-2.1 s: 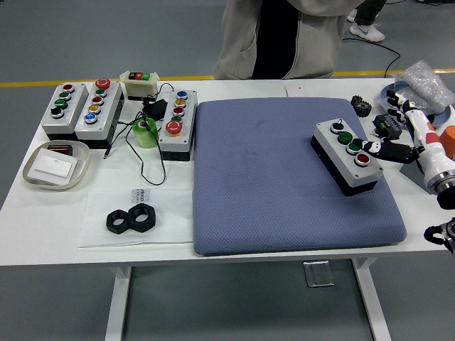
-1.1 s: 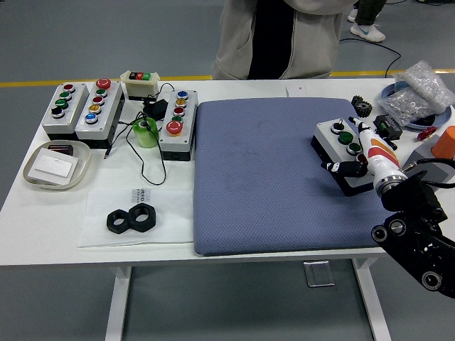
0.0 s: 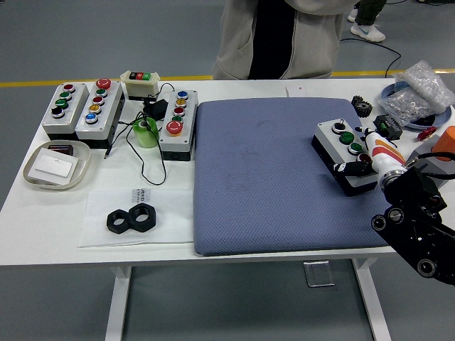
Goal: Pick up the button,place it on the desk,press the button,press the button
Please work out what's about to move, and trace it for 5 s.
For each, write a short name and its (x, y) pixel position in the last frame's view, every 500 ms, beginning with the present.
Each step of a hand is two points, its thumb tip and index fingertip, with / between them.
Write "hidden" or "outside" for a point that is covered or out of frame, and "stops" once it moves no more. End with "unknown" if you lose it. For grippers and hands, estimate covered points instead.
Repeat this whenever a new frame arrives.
grey four-button control box: (348, 156) (346, 158) (341, 162) (336, 164) (312, 173) (292, 183) (286, 196) (289, 198) (292, 198) (295, 195) (296, 193)
white and black robot hand: (332, 168)/(357, 129) (332, 171)/(353, 132) (333, 177)/(347, 138) (332, 178)/(342, 139) (314, 190)/(314, 148) (299, 202)/(287, 159) (297, 213)/(278, 172) (298, 214)/(277, 171) (300, 214)/(278, 165) (302, 209)/(280, 158) (303, 207)/(279, 156)

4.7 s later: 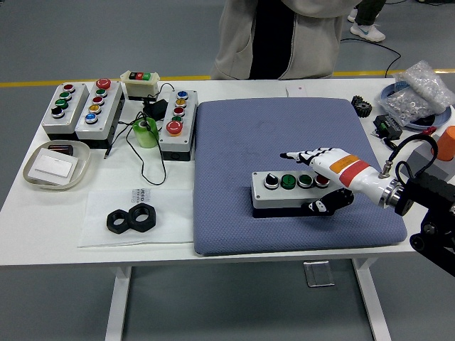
white and black robot hand: (303, 207)/(282, 156) (303, 207)/(277, 156) (306, 173)/(292, 111) (334, 162)/(318, 137) (335, 178)/(319, 164) (336, 183)/(321, 170) (338, 188)/(323, 176) (336, 190)/(322, 177) (328, 182)/(312, 171) (315, 186)/(301, 176) (316, 191)/(303, 180)

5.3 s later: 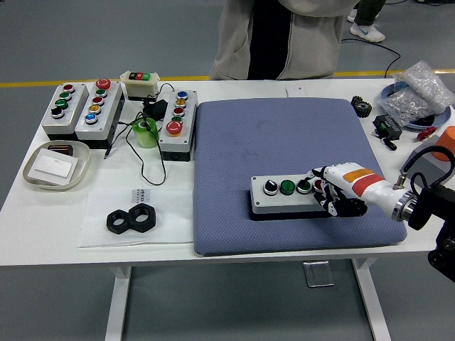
white and black robot hand: (316, 195)/(302, 183) (317, 196)/(303, 183) (317, 196)/(304, 183) (317, 194)/(303, 181) (317, 186)/(302, 175) (317, 189)/(303, 177) (317, 193)/(303, 180) (323, 171)/(308, 157) (346, 133)/(342, 103) (391, 117)/(391, 78) (423, 116)/(417, 84)

